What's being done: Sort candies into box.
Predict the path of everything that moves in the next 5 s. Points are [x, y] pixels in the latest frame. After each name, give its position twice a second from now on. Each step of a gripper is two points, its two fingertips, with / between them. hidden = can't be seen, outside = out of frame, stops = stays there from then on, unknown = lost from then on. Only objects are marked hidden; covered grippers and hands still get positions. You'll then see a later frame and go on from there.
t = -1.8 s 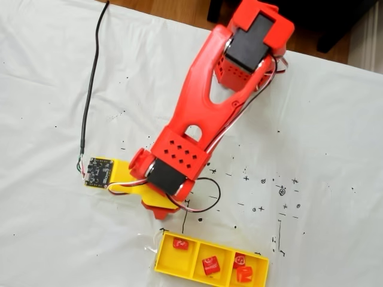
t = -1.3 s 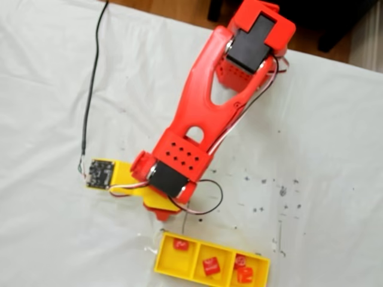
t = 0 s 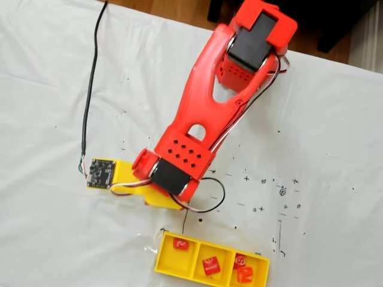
red and yellow robot gripper: [165, 202]/[167, 188] [193, 213]/[194, 200] [212, 255]/[214, 242] [211, 258]/[213, 245] [210, 261]/[212, 249] [210, 271]/[211, 250] [215, 254]/[216, 233] [189, 204]/[191, 192] [166, 181]/[167, 168] [158, 180]/[160, 162] [150, 179]/[153, 156]

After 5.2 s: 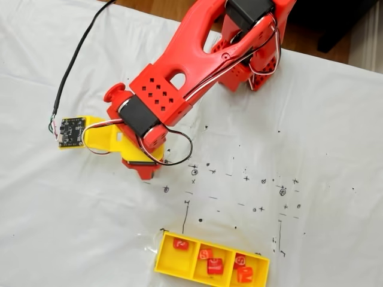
red and yellow robot gripper: [147, 179]/[150, 153] [148, 183]/[151, 155] [148, 186]/[151, 157] [149, 187]/[152, 157] [148, 173]/[151, 158] [157, 193]/[159, 179] [166, 214]/[168, 199] [171, 246]/[173, 230] [175, 256]/[177, 241] [176, 260]/[179, 241] [176, 264]/[179, 240]

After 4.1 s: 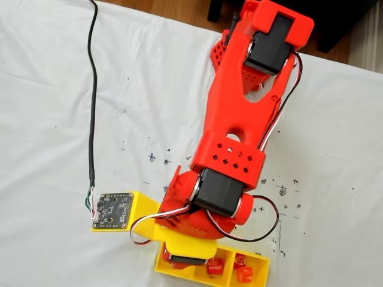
red and yellow robot gripper: [176, 257]/[178, 242] [176, 261]/[179, 241] [176, 264]/[179, 240] [195, 225]/[197, 211] [222, 183]/[221, 177] [240, 151]/[237, 149] stops

